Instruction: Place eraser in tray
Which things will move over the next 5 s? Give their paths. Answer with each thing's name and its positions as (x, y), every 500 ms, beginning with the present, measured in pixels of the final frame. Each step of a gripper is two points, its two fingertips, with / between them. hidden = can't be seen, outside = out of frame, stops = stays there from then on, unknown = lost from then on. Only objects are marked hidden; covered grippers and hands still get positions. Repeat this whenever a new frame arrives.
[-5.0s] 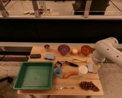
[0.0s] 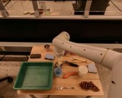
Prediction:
robot's right gripper: (59, 64)/(55, 52) (59, 63)/(54, 52) (56, 63)/(52, 52) (54, 63)/(50, 51) (46, 61)/(42, 49) (43, 58)/(38, 47) (41, 57)/(36, 46) (37, 57)/(32, 46) (33, 58)/(29, 48) (35, 58)/(33, 49) (35, 59)/(32, 50)

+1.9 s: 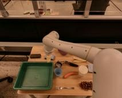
robot's right gripper: (48, 61)/(43, 50) (43, 58)/(38, 47) (41, 57)/(37, 47) (38, 56)/(33, 46) (33, 58)/(29, 48) (34, 58)/(31, 49) (36, 59)/(33, 50) (35, 59)/(32, 51) (35, 59)/(32, 50) (35, 59)/(31, 50) (36, 58)/(33, 50)

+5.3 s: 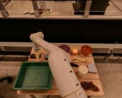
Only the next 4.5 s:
black rectangular eraser: (35, 56) (35, 56) (35, 56) (35, 56) (35, 56) (34, 56) (35, 61) (37, 69) (33, 68) (33, 68)
robot's right gripper: (37, 59)/(34, 50) (37, 60)/(34, 51) (36, 60)/(33, 53) (35, 57)/(34, 55) (34, 54)/(34, 53) (33, 52)/(33, 51) (33, 61)/(32, 60) (36, 68)/(36, 67) (32, 71)/(30, 64) (33, 74)/(30, 61)

